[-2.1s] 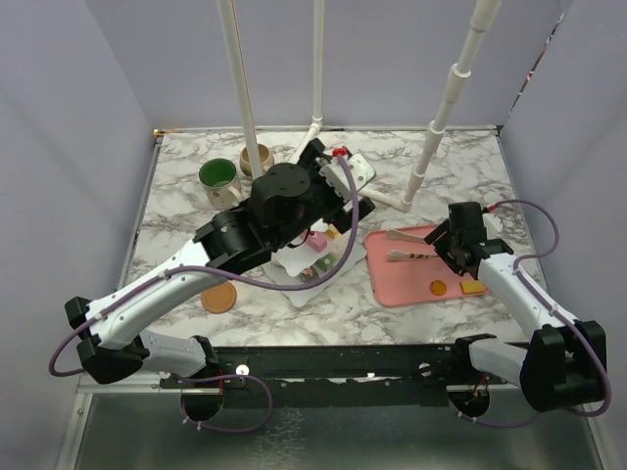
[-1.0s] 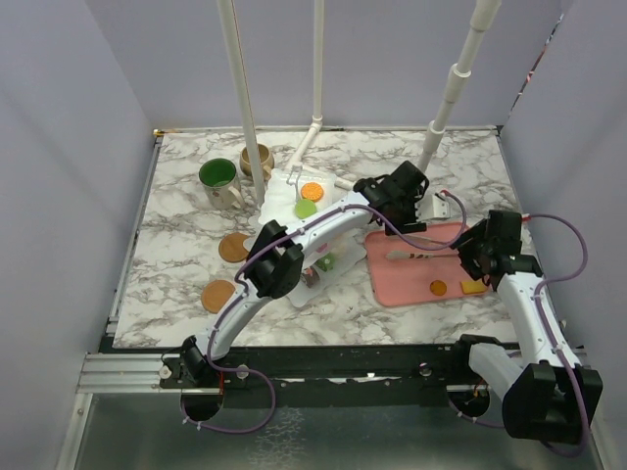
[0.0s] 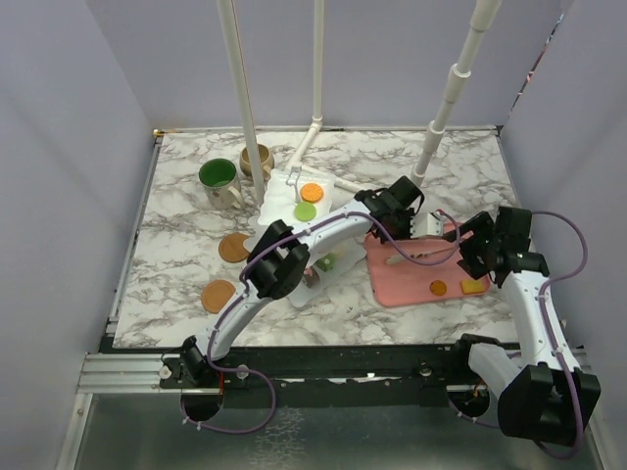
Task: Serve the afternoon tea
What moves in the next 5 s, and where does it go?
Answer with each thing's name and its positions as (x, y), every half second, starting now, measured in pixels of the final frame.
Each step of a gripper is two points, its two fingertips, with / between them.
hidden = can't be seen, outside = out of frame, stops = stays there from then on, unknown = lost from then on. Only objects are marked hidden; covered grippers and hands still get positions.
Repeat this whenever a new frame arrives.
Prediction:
metal tongs with white tips: (421, 247) (434, 237) (442, 228) (446, 223) (450, 218) (453, 215) (462, 217) (456, 242) (429, 280) (424, 284) (424, 284)
robot's left gripper: (395, 238)/(395, 238) (410, 219)/(410, 219) (411, 214)/(411, 214) (409, 215)/(409, 215) (412, 212)/(412, 212) (411, 213)/(411, 214) (420, 214)/(418, 240) (410, 167)/(433, 214) (361, 140)/(399, 180) (340, 145)/(377, 177) (336, 145)/(373, 177)
robot's right gripper: (444, 236)/(458, 261) (437, 219)/(448, 248) (434, 214)/(441, 244) (434, 205)/(438, 235) (432, 202)/(433, 227) (430, 204)/(431, 221) (444, 202)/(450, 217) (462, 220)/(477, 235) (452, 233)/(467, 246) (428, 251)/(444, 259) (431, 276)/(444, 281)

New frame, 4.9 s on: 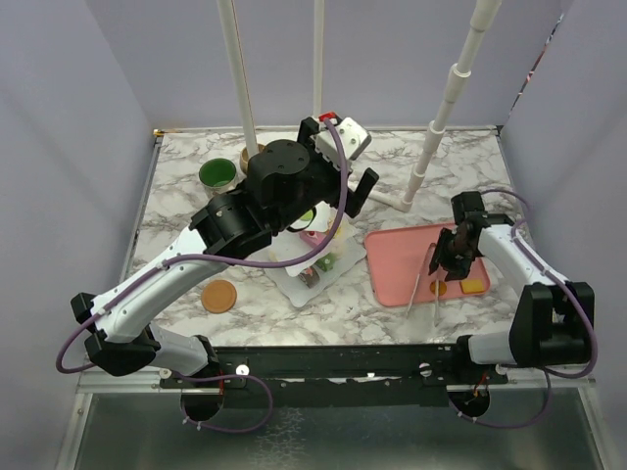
metal tongs with white tips: (424, 284) (427, 265) (447, 229) (486, 212) (509, 220) (516, 228) (516, 228) (516, 228) (516, 228) (516, 228) (513, 223)
round orange biscuit: (438, 288) (438, 288) (438, 288) (438, 288) (438, 288) (438, 288) (438, 288) (438, 288) (439, 287) (453, 282) (461, 265)
rectangular yellow biscuit: (472, 286) (472, 286) (472, 286) (472, 286) (472, 286) (472, 286) (472, 286) (472, 286) (473, 285) (485, 269) (482, 245)
robot's left gripper: (337, 147)/(374, 179) (337, 147)/(374, 179) (364, 183)/(393, 215) (396, 193)/(417, 220) (394, 210)/(407, 231) (390, 223)/(397, 235) (392, 228)/(395, 231) (392, 221)/(401, 237) (395, 229)/(396, 230) (398, 239)/(398, 239) (392, 241)/(392, 241)
robot's right gripper: (431, 273)/(445, 279) (438, 275)/(438, 275) (453, 227)/(453, 227) (497, 215)/(497, 215) (524, 231)/(524, 231) (526, 233)/(526, 233) (526, 233)/(526, 233) (526, 233)/(526, 233) (526, 233)/(526, 233) (526, 233)/(526, 233) (523, 227)/(523, 227)

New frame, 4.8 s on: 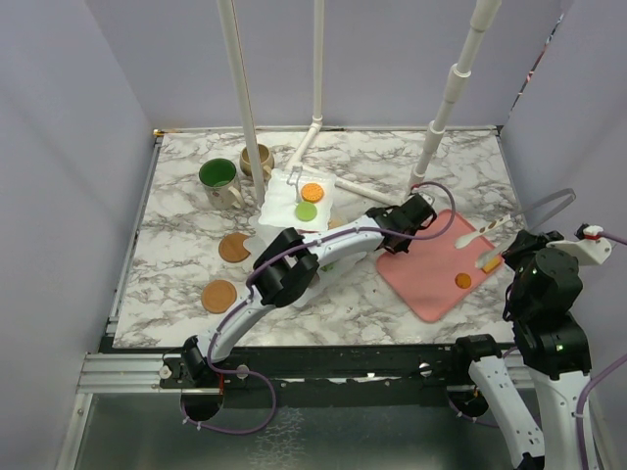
metal tongs with white tips: (516, 227) (509, 217) (496, 204) (483, 189) (468, 170) (464, 177) (460, 178) (460, 175) (461, 176) (464, 186) (464, 183)
pink tray: (440, 264) (433, 250) stops
round orange biscuit: (462, 281) (459, 246) stops
rectangular yellow biscuit: (491, 262) (472, 225) stops
robot's left gripper: (396, 243)/(396, 243) (388, 240)/(389, 240) (376, 243)/(403, 258) (400, 211)/(423, 239) (423, 193)/(440, 228) (425, 197)/(428, 206) (423, 189)/(425, 199) (426, 183)/(429, 193) (427, 181)/(430, 191) (425, 190)/(428, 200) (423, 188)/(426, 197)
robot's right gripper: (525, 232)/(525, 232) (521, 222)/(521, 222) (514, 207)/(514, 207) (492, 193)/(492, 193) (467, 182)/(467, 182) (459, 184)/(462, 184) (429, 198)/(453, 193) (424, 201)/(447, 193) (433, 199)/(459, 192) (440, 181)/(467, 176) (425, 181)/(447, 179)

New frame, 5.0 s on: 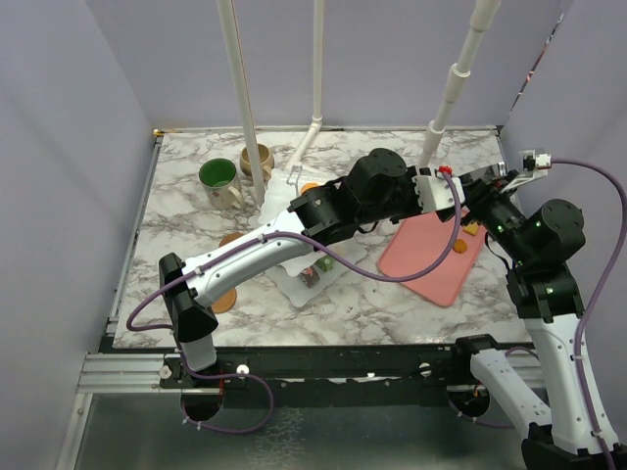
metal tongs with white tips: (464, 183) (466, 179) (469, 177) (471, 173) (474, 196) (492, 203) (487, 210) (484, 212) (486, 214) (484, 221) (484, 221)
robot's left gripper: (423, 188)/(426, 198) (423, 183)/(425, 193) (421, 181)/(423, 191) (429, 180)/(435, 226) (396, 160)/(413, 206) (365, 155)/(388, 201) (341, 156)/(367, 200) (333, 157)/(361, 202) stops
robot's right gripper: (425, 182)/(447, 179) (424, 179)/(441, 177) (423, 183)/(436, 180) (441, 181)/(456, 182) (459, 198)/(476, 203) (481, 199)/(498, 207) (480, 202)/(496, 211) (477, 204)/(492, 213) (481, 202)/(495, 213) (482, 215)/(496, 226) (481, 217)/(495, 228)

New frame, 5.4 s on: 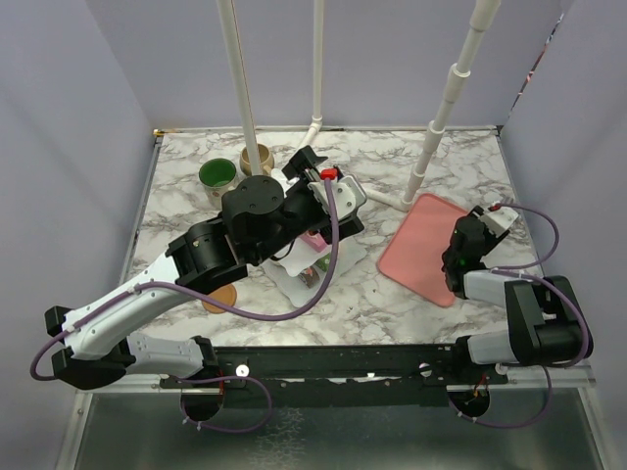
metal tongs with white tips: (484, 221) (482, 221) (480, 221) hidden hidden hidden (423, 195) (370, 179) (349, 182) (340, 187) (368, 180)
robot's left gripper: (329, 160)/(358, 204) (328, 160)/(357, 204) (327, 161)/(356, 204) (326, 160)/(356, 204) (325, 160)/(355, 204) (323, 158)/(353, 202) (310, 150)/(344, 190) (299, 146)/(336, 185) (290, 144)/(329, 182) (288, 143)/(328, 181) (295, 140)/(335, 178)
robot's right gripper: (480, 218)/(494, 229) (476, 217)/(490, 228) (466, 221)/(482, 230) (463, 224)/(480, 233) (461, 226)/(475, 232) (463, 224)/(474, 228) (401, 198)/(413, 198) (350, 174)/(363, 170) (312, 192)/(325, 186) (309, 193)/(329, 183) (326, 185)/(350, 176)

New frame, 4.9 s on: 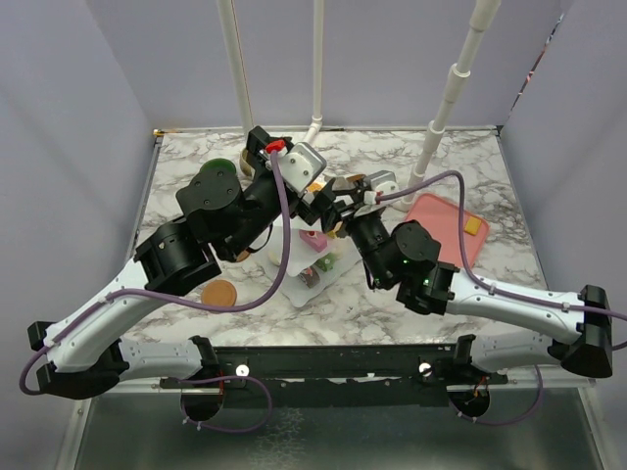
metal tongs with white tips: (353, 184) (433, 164) (490, 190) hidden hidden hidden hidden hidden hidden (442, 178) (404, 149)
rectangular yellow biscuit: (472, 225) hidden hidden hidden (472, 225) (472, 225) (472, 225) (472, 225) (460, 218) (411, 190) (364, 164)
robot's left gripper: (293, 140)/(334, 177) (299, 139)/(339, 177) (302, 140)/(342, 179) (305, 142)/(343, 181) (305, 143)/(343, 182) (305, 142)/(343, 182) (306, 142)/(344, 181) (306, 141)/(344, 181) (306, 141)/(344, 181) (300, 142)/(338, 178) (288, 140)/(328, 174)
robot's right gripper: (317, 190)/(341, 180) (401, 159)/(423, 160) (468, 186)/(485, 194) (487, 206)/(502, 217) (483, 210)/(497, 219) (481, 206)/(495, 216) (481, 208)/(495, 217) (482, 208)/(494, 216) (480, 204)/(491, 211) (433, 182)/(444, 185) (347, 139)/(359, 136)

